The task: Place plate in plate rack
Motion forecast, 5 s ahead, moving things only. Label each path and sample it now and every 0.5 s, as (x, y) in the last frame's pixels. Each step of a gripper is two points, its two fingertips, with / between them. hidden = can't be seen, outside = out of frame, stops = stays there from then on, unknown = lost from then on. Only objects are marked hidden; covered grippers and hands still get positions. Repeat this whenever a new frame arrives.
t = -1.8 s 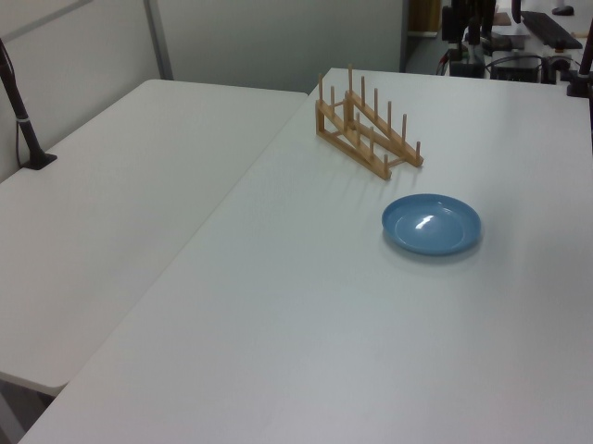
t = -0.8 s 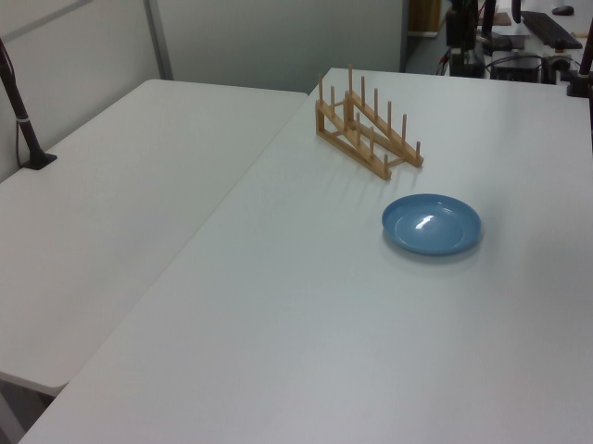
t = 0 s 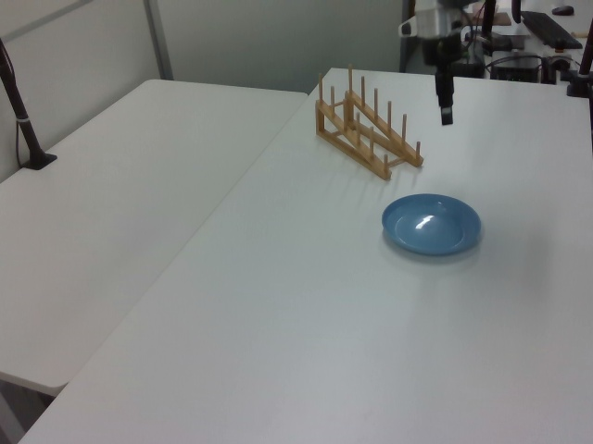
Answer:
blue plate: (432, 225) (432, 225) (432, 225) (432, 225) (432, 226) (433, 227) (433, 227) (433, 223) (421, 193) (401, 143) (383, 96)
gripper: (447, 115)/(448, 125) (433, 151)/(434, 163) (423, 173)/(425, 184) (419, 188)/(421, 198) (417, 199)/(420, 208) (419, 202)/(421, 208) (421, 204)/(422, 207) (423, 195)/(424, 197) (415, 165)/(415, 166) (398, 108)/(399, 109) (388, 58)/(389, 60)

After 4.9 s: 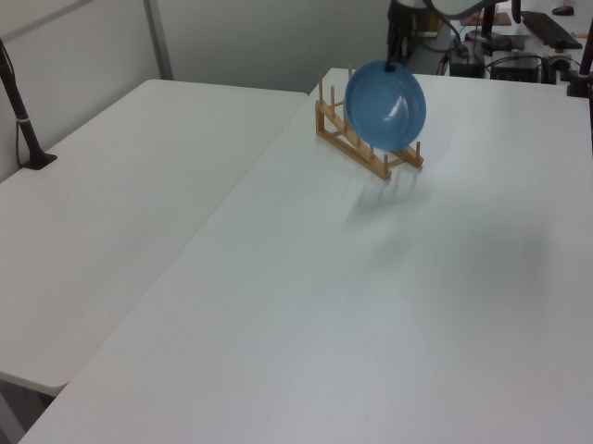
blue plate: (385, 106) (378, 73) (374, 65) (374, 75) (376, 89) (377, 101) (379, 111) (379, 111) (382, 109) (388, 108) (391, 108)
gripper: (389, 70)/(389, 72) (388, 36)/(388, 37) (386, 28)/(386, 30) (386, 39)/(385, 41) (386, 52)/(386, 53) (387, 64)/(387, 66) (388, 64)/(389, 77) (390, 58)/(390, 79) (395, 54)/(393, 74) (402, 51)/(400, 71) (411, 63)/(409, 82)

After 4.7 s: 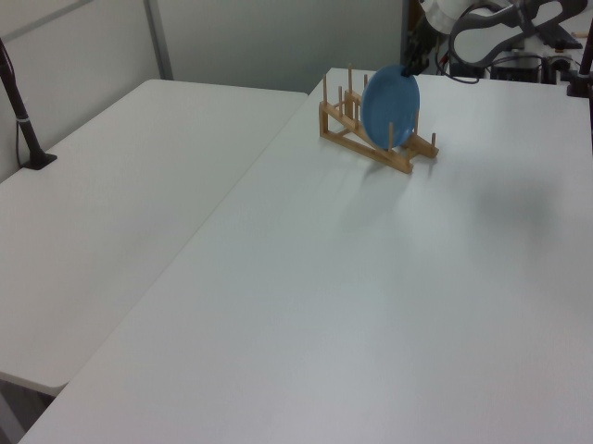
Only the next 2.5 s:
gripper: (407, 55)/(404, 75) (411, 64)/(408, 83) (405, 70)/(399, 88) (408, 62)/(401, 78) (409, 60)/(401, 75) (435, 65)/(422, 83)

